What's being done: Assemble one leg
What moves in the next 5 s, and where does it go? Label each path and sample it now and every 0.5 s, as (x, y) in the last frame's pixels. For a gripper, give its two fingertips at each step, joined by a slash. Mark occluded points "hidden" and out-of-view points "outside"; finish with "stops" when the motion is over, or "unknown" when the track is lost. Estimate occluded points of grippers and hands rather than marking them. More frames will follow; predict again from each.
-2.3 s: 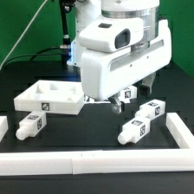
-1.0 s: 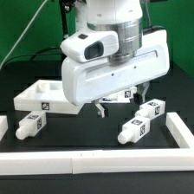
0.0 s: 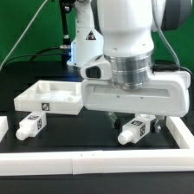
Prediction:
white table leg: (135, 130) (134, 127) (148, 93) (158, 72) (158, 76) (153, 85) (148, 94) (148, 96) stops
gripper: (122, 129)/(154, 132) (132, 130)/(146, 131) (143, 83)/(158, 83) (150, 73)/(165, 73) (155, 76)/(167, 76) (149, 81)/(161, 81) (139, 96)/(150, 96) (145, 96)/(156, 96) (142, 87)/(165, 87) (139, 82)/(166, 82) (139, 91)/(166, 92)

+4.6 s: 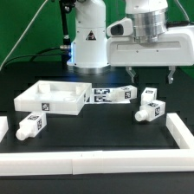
white table leg: (151, 110) (151, 110) (150, 110) (155, 108) (169, 102) (170, 104) (171, 105) stops
gripper: (139, 82)/(166, 82) (139, 95)/(166, 96) (140, 109)/(166, 112) (149, 109)/(160, 110) (166, 102)/(177, 103) (166, 104)/(179, 105) (151, 87)/(178, 87) (107, 72)/(135, 70) (102, 74)/(129, 71) (52, 74)/(77, 73) (50, 76)/(75, 75)

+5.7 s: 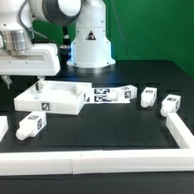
white square tabletop: (53, 97) (53, 97) (54, 95) (77, 92) (100, 89) (111, 95) (120, 105) (128, 115) (136, 126) (139, 132) (139, 134)
gripper: (13, 89)/(36, 90) (20, 92)/(34, 93) (28, 90)/(30, 90) (44, 73)/(46, 73) (69, 84)/(72, 83) (70, 86)/(72, 86) (82, 104)/(85, 104) (85, 109)/(88, 109) (92, 127)/(95, 127) (94, 132)/(96, 132) (92, 134)/(98, 134)

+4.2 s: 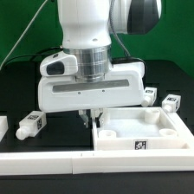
gripper: (92, 127)/(95, 127) (94, 134)/(97, 134) (88, 132)/(102, 131) (84, 97)/(114, 95) (92, 93)/(121, 91) (103, 81)/(130, 77) (114, 82)/(132, 77) (118, 82)/(129, 77) (134, 83)/(131, 77) (132, 88)/(126, 82) (130, 94)/(125, 86)

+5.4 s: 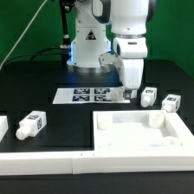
white table leg: (122, 93) (122, 94) (117, 92) (113, 91) (108, 92) (108, 94) (108, 96) stops
gripper: (127, 98)/(123, 89) (126, 95)/(124, 91) (118, 92)/(118, 89) (115, 93)/(117, 89) (101, 93)/(109, 90) (101, 94)/(111, 93) (102, 96)/(114, 95) (100, 94)/(124, 91) (96, 93)/(120, 90) (96, 95)/(120, 93) (97, 97)/(120, 96)

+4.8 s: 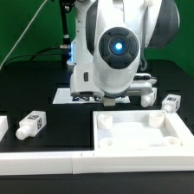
white table leg: (108, 96) (109, 96) (116, 78) (121, 79) (148, 77) (152, 83) (173, 86) (176, 97) (184, 103) (179, 109) (173, 117)
gripper: (96, 97)/(120, 96) (103, 97)/(114, 96) (109, 79)/(121, 78) (115, 80)/(127, 79) (139, 78)/(153, 76) (140, 82)/(155, 80) (166, 83)/(181, 81) (167, 94)/(182, 93) (179, 98)/outside (167, 107)/(183, 106) (167, 113)/(182, 111)

